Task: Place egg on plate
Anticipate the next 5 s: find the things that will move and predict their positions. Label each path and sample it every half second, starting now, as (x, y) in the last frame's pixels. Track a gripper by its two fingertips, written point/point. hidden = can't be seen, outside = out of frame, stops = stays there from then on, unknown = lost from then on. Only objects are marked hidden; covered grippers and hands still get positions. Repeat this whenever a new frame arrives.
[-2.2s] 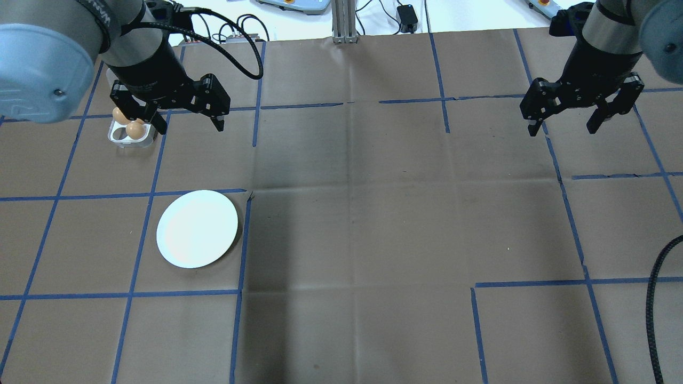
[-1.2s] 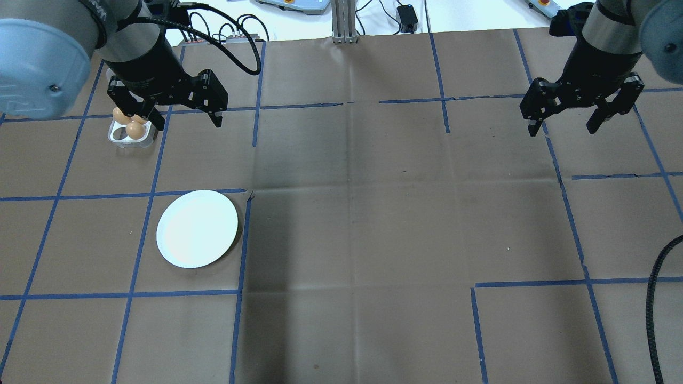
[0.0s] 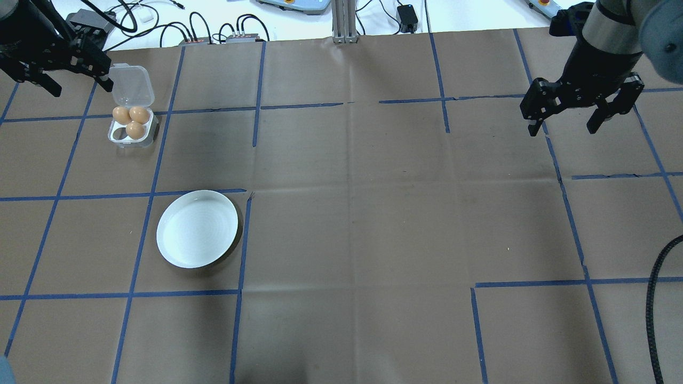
brown egg: (136, 130) (136, 130) (136, 130) (136, 130) (136, 130) (136, 130) (135, 130) (133, 130) (131, 130) (126, 124) (116, 123)
robot's left gripper: (61, 92)/(110, 89) (54, 72)/(97, 71) (83, 91)/(118, 92) (104, 114)/(138, 116) (114, 128)/(147, 130) (118, 129)/(146, 130) (121, 128)/(143, 130) (126, 131)/(141, 132) (130, 130)/(134, 130) (128, 126)/(128, 126) (111, 119)/(111, 119)

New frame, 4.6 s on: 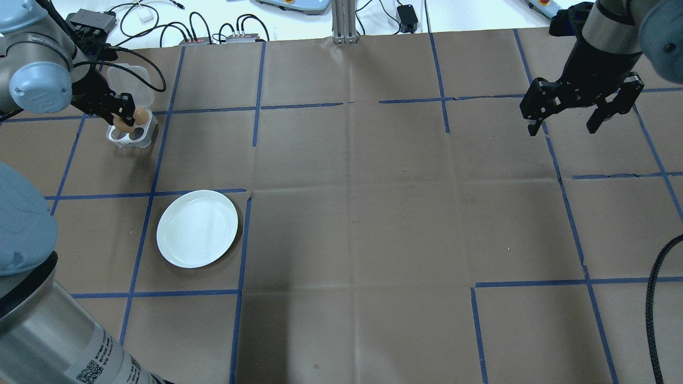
brown egg: (124, 123) (114, 123) (152, 163) (185, 202) (197, 221) (200, 203) (202, 200) stops
robot's left gripper: (124, 124)/(124, 124) (110, 120)/(110, 120) (155, 148)/(155, 148) (187, 205)/(189, 205) (175, 223)/(214, 219) (164, 207)/(205, 204) (140, 172)/(184, 168) (102, 131)/(144, 128) (77, 106)/(118, 106) (56, 95)/(88, 112) (58, 90)/(76, 114)

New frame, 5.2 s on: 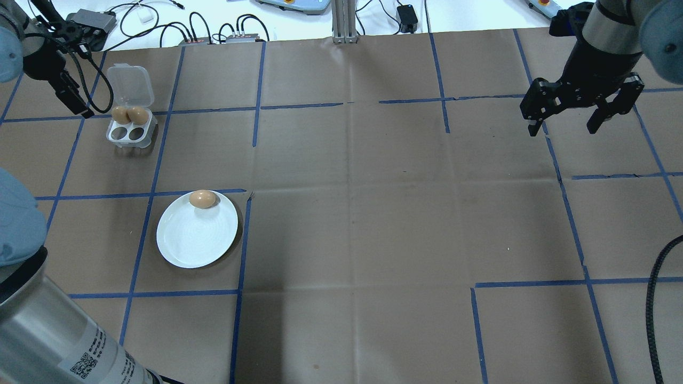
brown egg: (122, 114) (122, 114) (122, 114) (122, 114) (122, 114) (124, 113) (122, 110) (113, 103) (97, 111) (119, 161) (163, 206)
robot's left gripper: (73, 89)/(87, 115) (101, 94)/(109, 119) (114, 102)/(121, 127) (117, 106)/(125, 130) (119, 109)/(124, 127) (120, 109)/(124, 121) (120, 110)/(123, 118) (111, 100)/(114, 109) (96, 108)/(100, 117) (114, 156)/(123, 163) (158, 204)/(170, 206)

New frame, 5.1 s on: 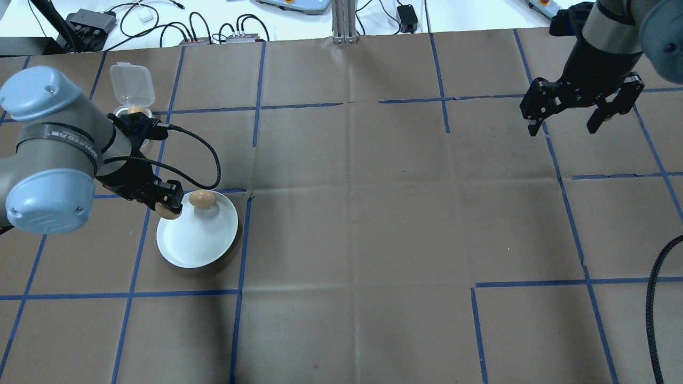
brown egg: (168, 210) (185, 229) (193, 236) (184, 241) (177, 253) stops
robot's left gripper: (162, 208)/(173, 210) (182, 237)/(195, 237) (172, 233)/(211, 233) (164, 216)/(203, 216) (136, 181)/(179, 180) (105, 144)/(149, 140) (88, 91)/(128, 89) (92, 88)/(127, 88) (106, 106)/(139, 107) (116, 115)/(147, 115) (125, 117)/(146, 118)

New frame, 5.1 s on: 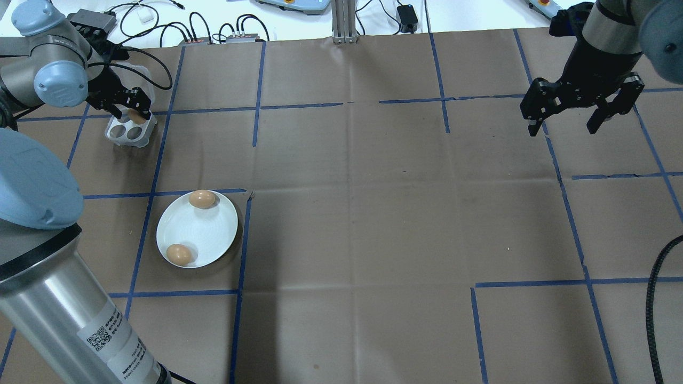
brown egg: (138, 114) (135, 114) (131, 113) (123, 109) (115, 120) (146, 168) (182, 220) (201, 233) (211, 225) (224, 211) (224, 211)
robot's left gripper: (125, 117)/(146, 118) (127, 115)/(143, 116) (134, 115)/(135, 115) (124, 109)/(125, 109) (112, 114)/(113, 114) (146, 172)/(146, 172) (183, 223)/(184, 223) (185, 237)/(217, 231) (177, 226)/(218, 220) (144, 187)/(191, 179) (128, 151)/(183, 139)

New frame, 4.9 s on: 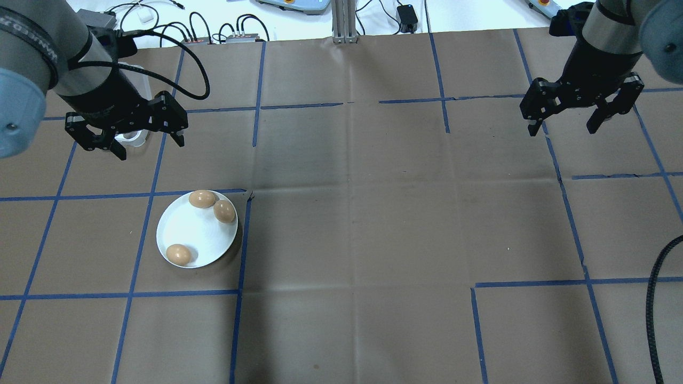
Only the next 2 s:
robot's left gripper: (127, 158)/(180, 146) (140, 137)/(197, 124) (163, 140)/(218, 130) stops

